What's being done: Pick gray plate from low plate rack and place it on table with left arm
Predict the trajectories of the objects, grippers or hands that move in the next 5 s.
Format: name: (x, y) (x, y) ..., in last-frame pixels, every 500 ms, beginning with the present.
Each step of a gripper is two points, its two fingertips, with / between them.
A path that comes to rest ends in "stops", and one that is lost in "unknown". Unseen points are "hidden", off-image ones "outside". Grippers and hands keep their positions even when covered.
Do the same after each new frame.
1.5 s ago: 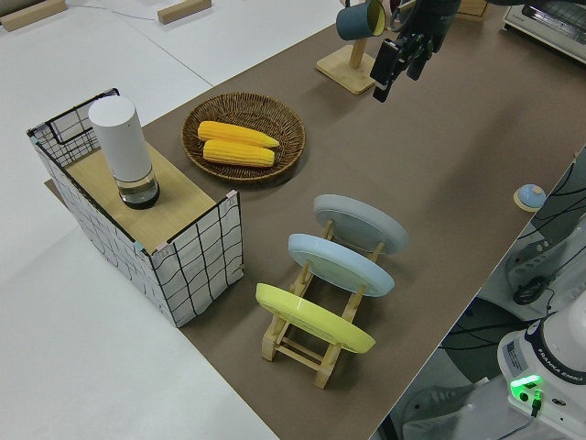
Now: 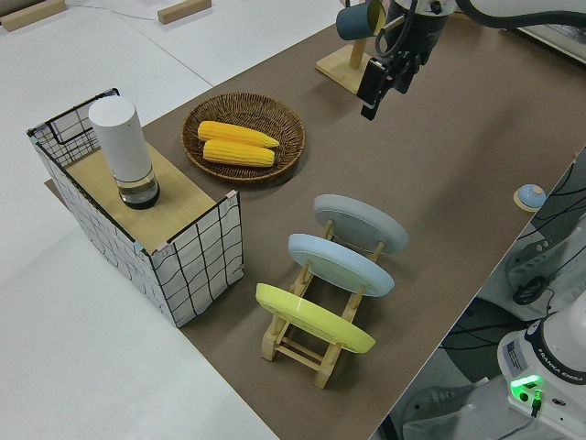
gray plate: (361, 225) (361, 225) (361, 225) (361, 225) (361, 225) (362, 223) (363, 220) (363, 220) (368, 207) (376, 183) (394, 158)
black robot gripper: (368, 117)/(401, 91) (361, 142)/(394, 114) (354, 167)/(387, 138) (347, 192)/(380, 162) (345, 208)/(377, 179) (347, 218)/(372, 196) (353, 223)/(364, 212) (356, 221)/(361, 214) (360, 206)/(364, 201) (368, 181)/(371, 177) (385, 157)/(388, 153)

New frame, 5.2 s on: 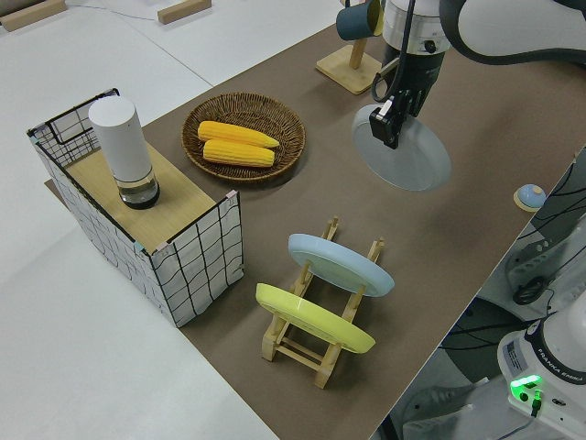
gray plate: (401, 148) (417, 136) (433, 124) (444, 116) hidden hidden hidden hidden hidden hidden (406, 195)
black robot gripper: (392, 148)/(396, 143) (405, 138)/(409, 133) (419, 128)/(422, 123) (424, 127)/(427, 122) (414, 143)/(416, 137) (405, 165)/(407, 159) (398, 181)/(402, 171) (392, 187)/(404, 168) (381, 175)/(399, 152) (370, 163)/(395, 137) (361, 149)/(391, 121)

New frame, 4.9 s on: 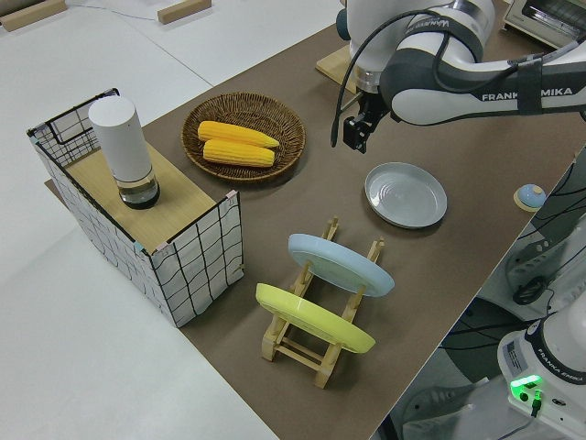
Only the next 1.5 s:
black robot gripper: (361, 152)/(391, 124) (362, 126)/(394, 100) (363, 100)/(398, 77) (363, 76)/(401, 55)

